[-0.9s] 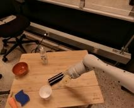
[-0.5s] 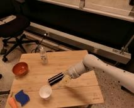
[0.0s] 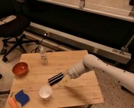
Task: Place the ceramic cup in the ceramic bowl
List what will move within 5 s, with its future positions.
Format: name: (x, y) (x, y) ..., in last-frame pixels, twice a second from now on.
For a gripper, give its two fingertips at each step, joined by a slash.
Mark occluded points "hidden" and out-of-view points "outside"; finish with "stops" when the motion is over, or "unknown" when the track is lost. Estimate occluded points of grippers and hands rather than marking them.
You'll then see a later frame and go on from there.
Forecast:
robot's right gripper: (58, 85)/(61, 72) (58, 85)/(61, 72) (58, 85)/(61, 72) (58, 84)/(61, 72) (53, 82)/(57, 68) (49, 84)/(53, 69) (45, 89)/(48, 74) (43, 92)/(46, 76) (45, 92)/(47, 76) (44, 91)/(45, 80) (45, 86)/(45, 85)

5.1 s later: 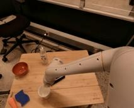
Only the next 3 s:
white ceramic cup: (44, 92) (36, 82) (28, 69) (19, 63) (15, 61) (17, 66) (17, 67)
robot's right gripper: (44, 85)/(44, 84) (37, 76)/(37, 75) (28, 64)/(29, 63) (17, 58)/(17, 57) (14, 57)/(14, 56) (15, 61)/(15, 60) (16, 66)/(16, 60)

